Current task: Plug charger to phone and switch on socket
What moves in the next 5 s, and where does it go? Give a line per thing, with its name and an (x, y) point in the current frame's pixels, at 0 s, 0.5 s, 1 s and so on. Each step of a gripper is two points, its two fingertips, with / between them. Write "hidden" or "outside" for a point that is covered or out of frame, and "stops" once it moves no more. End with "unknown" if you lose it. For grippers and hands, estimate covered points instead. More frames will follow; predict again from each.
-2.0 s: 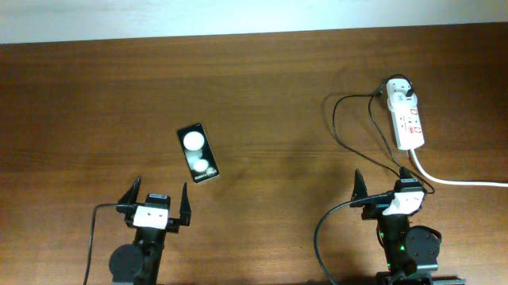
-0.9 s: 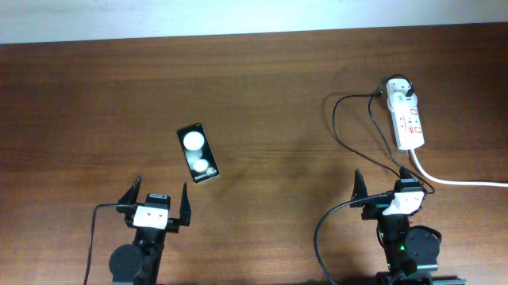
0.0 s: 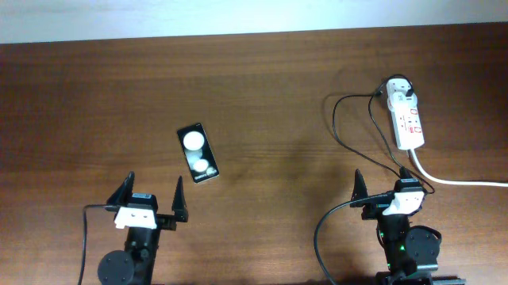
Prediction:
black Galaxy phone: (198, 153) (198, 153) (198, 153) (198, 153) (198, 153) (197, 153) (196, 156) (201, 146) (197, 141) (182, 156) (235, 159)
robot's left gripper: (134, 173)/(179, 177) (150, 124)/(193, 131) (144, 102)/(188, 94) (171, 135)/(206, 123) (181, 156)/(214, 145) (181, 162)/(213, 149) (185, 163)/(209, 153) (189, 150)/(213, 141) (185, 146)/(211, 137) (159, 167)/(191, 154) (223, 166)/(245, 152)

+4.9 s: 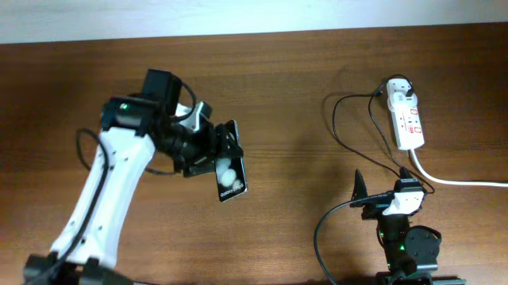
black Galaxy phone: (229, 161) (260, 150) (262, 148) (263, 145) (264, 135) (261, 123) (263, 122) (262, 119) (319, 154) (322, 175) (277, 162)
robot's left gripper: (215, 166)/(238, 153) (255, 160)/(266, 137) (258, 157)/(267, 133) (259, 153)/(268, 130) (261, 145)/(269, 123) (254, 127)/(266, 110) (258, 128)/(267, 105) (256, 126)/(265, 104) (201, 120)/(216, 107) (129, 202)/(168, 185) (221, 182)/(228, 154)
robot's right gripper: (358, 171)/(400, 169) (358, 171)/(400, 169) (358, 171)/(400, 169) (358, 171)/(400, 169) (345, 173)/(364, 175) (335, 170)/(359, 175) (247, 134)/(276, 130) (260, 127)/(264, 127) (324, 165)/(324, 165) (330, 186)/(330, 186) (297, 172)/(297, 172)

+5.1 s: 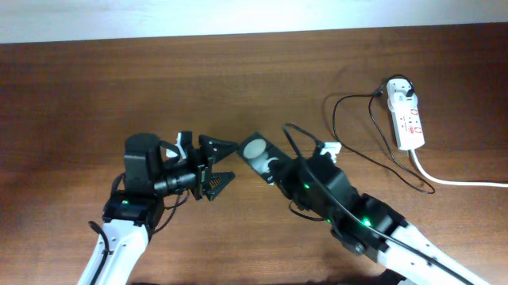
black Galaxy phone: (268, 160) (253, 157) (246, 153) (236, 148) (234, 148) (233, 148) (230, 156) (229, 163) (229, 166) (229, 169) (229, 171)
robot's left gripper: (232, 175)/(236, 147) (244, 171)/(248, 149) (241, 150)/(241, 139) (239, 138)/(239, 137) (230, 142)/(230, 141) (237, 139)/(237, 139) (248, 144)/(248, 144) (238, 158)/(238, 158) (238, 162)/(238, 162) stops
robot's right gripper: (274, 165)/(274, 165) (258, 162)/(258, 163) (254, 159)/(254, 160) (246, 156)/(247, 159) (253, 169)/(272, 199) (292, 179)/(320, 204) (299, 182)/(328, 206) (316, 199)/(349, 223) (310, 190)/(344, 211) (316, 135)/(354, 154) (324, 108)/(362, 125)

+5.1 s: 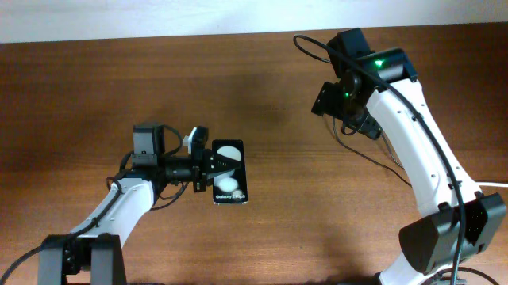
black Galaxy phone: (229, 172) (229, 173) (229, 172) (229, 172) (229, 172) (229, 171) (229, 171) (230, 170) (233, 156) (236, 137) (237, 137)
black charger cable: (378, 137) (378, 137) (377, 138) (371, 145) (366, 146) (366, 146) (372, 145) (380, 175) (368, 184) (348, 181) (345, 180)
robot's left gripper: (239, 166)/(239, 166) (238, 167)/(239, 167) (238, 167)/(238, 166) (237, 167)/(237, 166) (237, 166)/(237, 166) (237, 166)/(237, 165) (237, 166)/(237, 165) (238, 165)/(238, 165) (250, 146)/(250, 145) (244, 128)/(244, 128) (245, 130)/(245, 130)
robot's right gripper: (325, 111)/(364, 128) (330, 94)/(368, 109) (323, 98)/(342, 108) (307, 149)/(311, 150) (305, 119)/(335, 133) (309, 115)/(321, 120) (320, 129)/(320, 129) (395, 198)/(396, 198) (341, 198)/(342, 198) (267, 204)/(267, 204) (257, 197)/(257, 196)

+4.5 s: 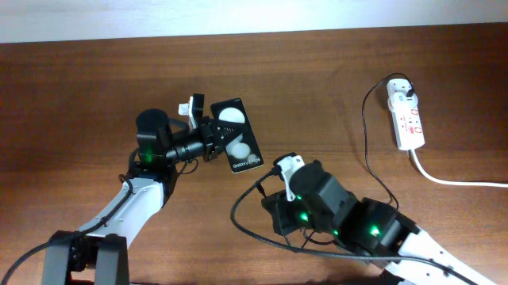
robot's right gripper: (265, 203)/(265, 203) (257, 196)/(258, 196) (258, 195)/(258, 195) (262, 189)/(263, 189) (263, 183)/(264, 183) (264, 179)/(264, 178) (264, 180)/(264, 180) (264, 179)/(264, 179) (263, 181)/(263, 181) (253, 193)/(253, 193) (254, 192)/(255, 192)

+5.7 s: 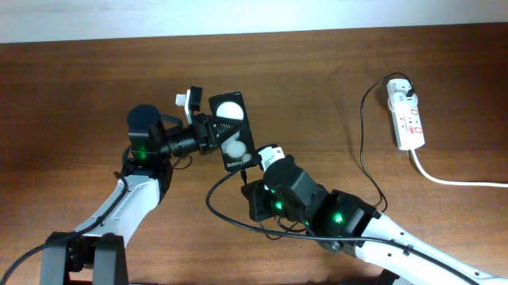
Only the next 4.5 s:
black Galaxy phone: (233, 131) (251, 122) (262, 126) (262, 133) (260, 135) stops
robot's left gripper: (243, 126)/(243, 126) (256, 132)/(256, 132) (270, 121)/(270, 121) (269, 132)/(272, 131) (255, 129)/(280, 122) (216, 132)/(249, 127) (167, 132)/(211, 127) (105, 220)/(159, 214) outside/(115, 277) outside
robot's right gripper: (244, 187)/(245, 187) (289, 205)/(323, 193) (304, 217)/(343, 204) (304, 217)/(343, 204) (304, 217)/(343, 204) (304, 217)/(343, 204) (304, 216)/(343, 204) (326, 204)/(327, 204) (395, 172)/(395, 172) (442, 111)/(442, 112)

